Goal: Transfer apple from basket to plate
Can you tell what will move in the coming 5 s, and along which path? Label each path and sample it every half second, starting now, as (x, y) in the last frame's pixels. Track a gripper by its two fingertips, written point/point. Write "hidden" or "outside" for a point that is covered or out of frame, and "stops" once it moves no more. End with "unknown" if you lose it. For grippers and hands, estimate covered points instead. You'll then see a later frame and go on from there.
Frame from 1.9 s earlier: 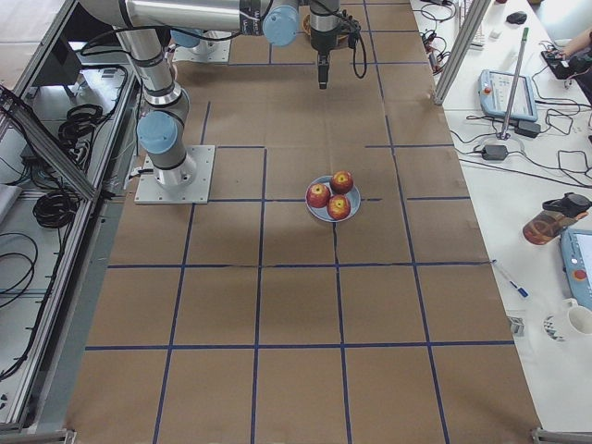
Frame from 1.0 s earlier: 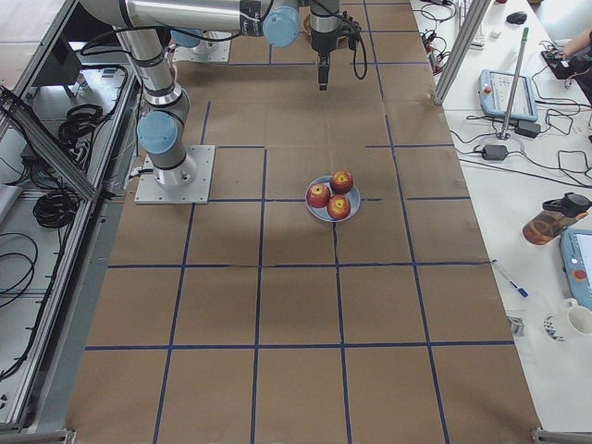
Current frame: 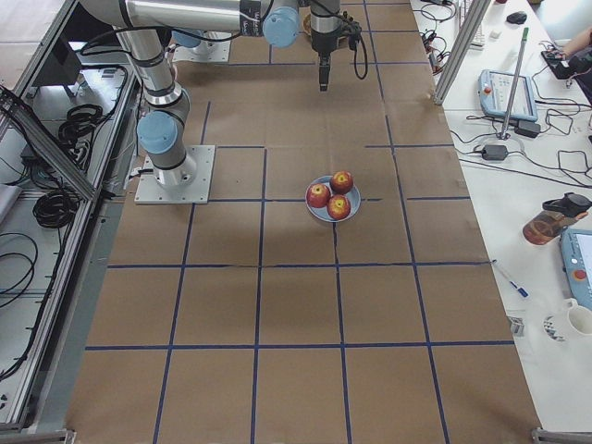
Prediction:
red-yellow apple: hidden hidden hidden hidden hidden hidden hidden hidden hidden (327, 70) (326, 85)
robot's left gripper: outside/(297, 1) outside/(309, 5) (334, 8)/(331, 19) (338, 19)/(335, 30) (336, 23)/(333, 34) (333, 28)/(330, 38) (333, 31)/(331, 37) (337, 21)/(336, 28) (332, 44)/(332, 52) (328, 76)/(328, 84) (326, 86)/(327, 94)

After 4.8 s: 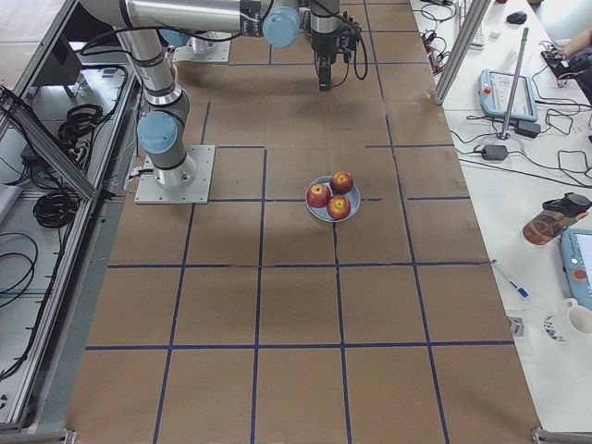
red-yellow apple: (326, 82) (326, 89) (327, 94) stops
robot's left gripper: (326, 83)/(327, 91) (327, 90)/(327, 98) (326, 93)/(326, 102) (329, 92)/(329, 101) (328, 92)/(328, 103) (330, 80)/(330, 94) (328, 30)/(328, 43) outside/(307, 0) outside stops
robot's right gripper: (324, 71)/(323, 90) (324, 71)/(323, 90) (324, 71)/(323, 90) (324, 71)/(323, 90) (324, 72)/(323, 90) (324, 71)/(323, 90) (324, 71)/(323, 90) (322, 65)/(321, 83) (331, 57)/(330, 73) (335, 70)/(335, 84) (332, 87)/(331, 102)

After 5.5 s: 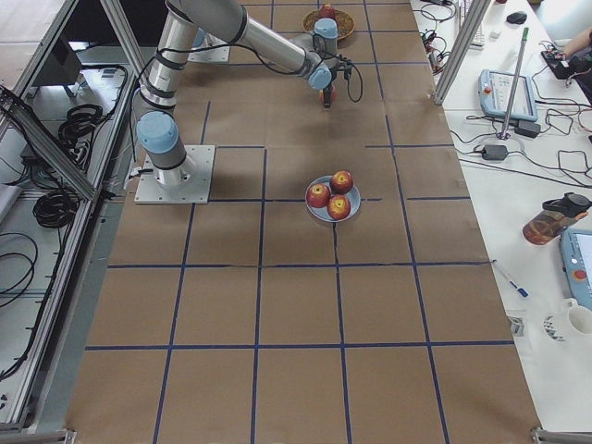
red-yellow apple: (327, 94) (331, 92) (337, 103) (345, 121) (345, 146) (336, 179) (337, 183) (334, 184) stops
robot's right gripper: (328, 93)/(327, 107) (331, 95)/(330, 105) (344, 85)/(344, 94) (354, 103)/(354, 113) (344, 156)/(345, 168) (333, 178)/(335, 191) (335, 183)/(336, 195) (336, 179)/(339, 196) (346, 152)/(350, 173) (348, 109)/(350, 129) (334, 73)/(334, 91)

